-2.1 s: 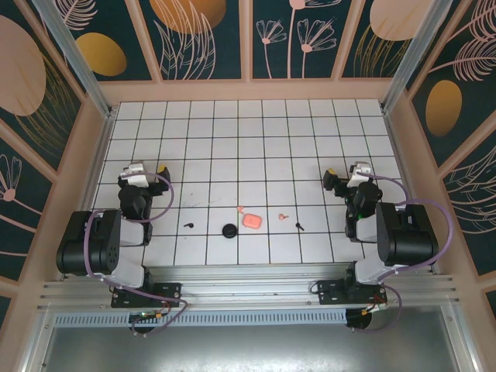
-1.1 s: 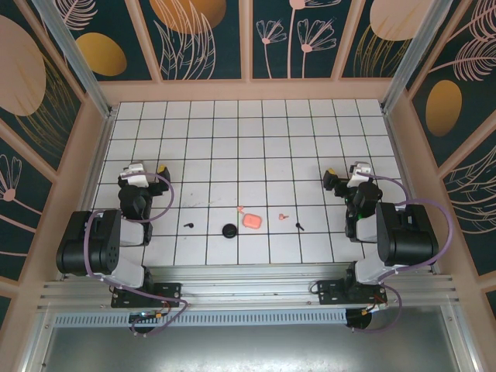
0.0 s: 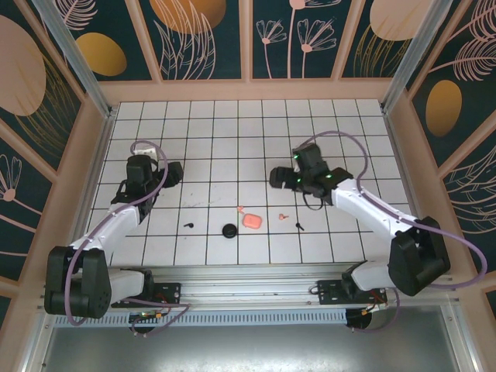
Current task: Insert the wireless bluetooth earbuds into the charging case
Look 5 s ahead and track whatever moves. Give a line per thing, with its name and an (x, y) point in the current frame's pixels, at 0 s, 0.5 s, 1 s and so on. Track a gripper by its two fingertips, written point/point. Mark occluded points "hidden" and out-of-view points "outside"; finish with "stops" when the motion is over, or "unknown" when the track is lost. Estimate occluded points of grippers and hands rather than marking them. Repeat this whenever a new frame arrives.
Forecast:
pink charging case: (252, 221) (252, 221) (252, 221) (251, 221) (252, 213) (253, 191) (252, 168) (247, 168) stops
robot's left gripper: (159, 169)/(176, 165) (155, 180)/(173, 175) (153, 178)/(172, 173) (153, 178)/(172, 173) (159, 177)/(175, 173) (199, 169)/(211, 176) (236, 175)/(245, 189) (239, 169)/(248, 181) (241, 169)/(247, 177) (246, 175)/(248, 179) (245, 171)/(247, 175)
robot's right gripper: (275, 178)/(298, 181) (250, 207)/(270, 212) (242, 215)/(262, 219) (243, 221)/(262, 224) (244, 218)/(259, 220) (248, 176)/(260, 181) (247, 167)/(255, 170) (244, 170)/(251, 173) (242, 172)/(249, 174) (245, 175)/(254, 177) (259, 170)/(268, 165)

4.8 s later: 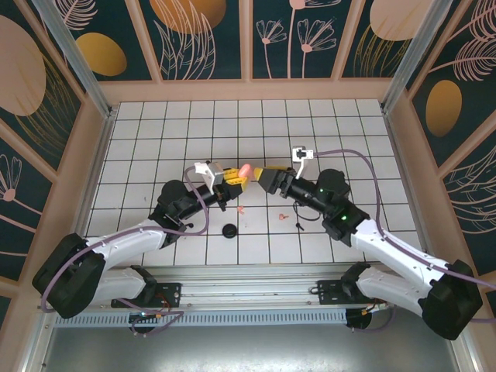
pink charging case: (245, 171) (246, 171) (246, 172) (246, 173) (245, 174) (248, 171) (246, 178) (243, 186) stops
robot's left gripper: (244, 174)/(246, 177) (244, 172)/(245, 175) (244, 176)/(244, 179) (244, 175)/(244, 178) (243, 174)/(243, 178) (237, 162)/(241, 179) (233, 173)/(239, 189) (236, 177)/(240, 193) (239, 185)/(241, 194) stops
robot's right gripper: (256, 170)/(265, 169) (264, 173)/(270, 162) (261, 178)/(262, 162) (256, 180)/(255, 168) (253, 176)/(252, 172) (254, 174)/(254, 170) (257, 171)/(258, 167) (249, 188)/(249, 184) (248, 190)/(248, 186) (248, 188)/(248, 178) (252, 176)/(253, 165)

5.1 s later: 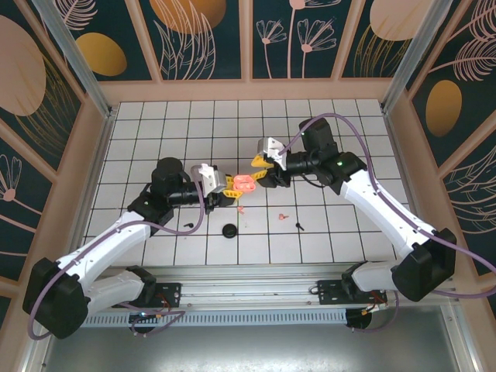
robot's right gripper: (252, 176)/(253, 166) (263, 167)/(267, 156) (278, 197)/(287, 195) (276, 207)/(286, 207) (272, 215)/(283, 214) (272, 220)/(283, 220) (274, 216)/(286, 214) (275, 219)/(285, 217) (276, 221)/(284, 219) (277, 221)/(283, 219) (274, 211)/(281, 210)

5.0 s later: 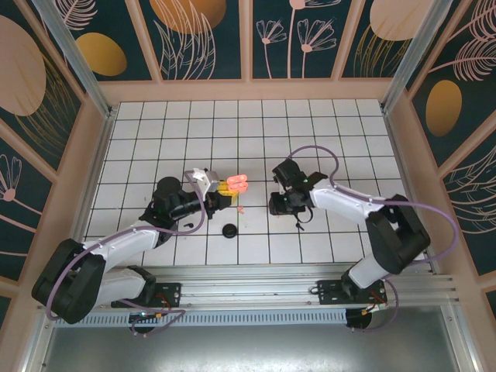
pink charging case: (237, 184) (232, 177) stops
pink earbud: (277, 212) hidden hidden hidden (241, 175) stops
robot's left gripper: (235, 188)/(237, 192) (231, 181)/(233, 184) stops
robot's right gripper: (274, 210)/(280, 210) (272, 192)/(278, 193) (263, 177)/(268, 177) (248, 169)/(252, 167) (241, 169)/(245, 167) (243, 171)/(247, 169) (242, 172)/(247, 170) (237, 170)/(251, 165) (249, 159)/(260, 155) (249, 167)/(257, 165) (247, 169)/(253, 168)

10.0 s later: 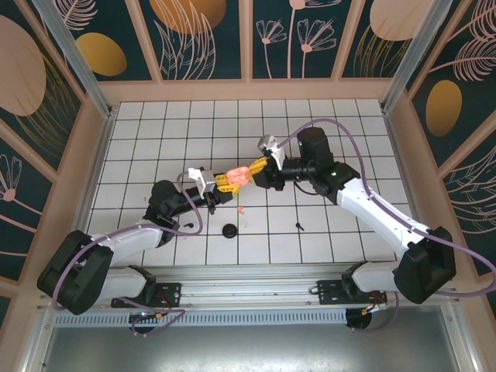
robot's right gripper: (248, 175)/(250, 170) (248, 172)/(249, 169) (246, 169)/(248, 167) (244, 168)/(247, 167) (237, 173)/(248, 171) (252, 164)/(258, 163) (249, 170)/(253, 170) (242, 171)/(245, 170) (240, 171)/(244, 171) (239, 171)/(243, 170) (235, 173)/(241, 172)

